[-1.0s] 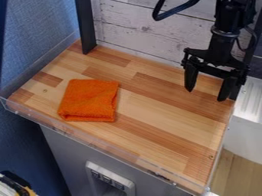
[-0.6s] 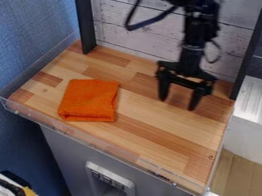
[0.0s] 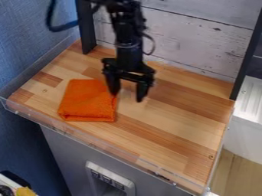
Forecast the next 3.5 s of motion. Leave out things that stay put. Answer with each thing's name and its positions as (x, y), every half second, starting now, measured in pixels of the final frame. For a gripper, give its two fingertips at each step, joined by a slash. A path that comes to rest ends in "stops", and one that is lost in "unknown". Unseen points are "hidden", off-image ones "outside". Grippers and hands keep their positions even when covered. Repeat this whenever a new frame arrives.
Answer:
orange folded cloth: (89, 101) (89, 101) (89, 101) (89, 101) (90, 99) (93, 96) (93, 89) (91, 82)
gripper: (114, 95)/(139, 102) (94, 94)/(116, 100) (92, 96)/(103, 99) (95, 100)/(100, 101) (98, 103)/(101, 104) (101, 101)/(105, 101) (100, 94)/(104, 95) (99, 87)/(102, 87)

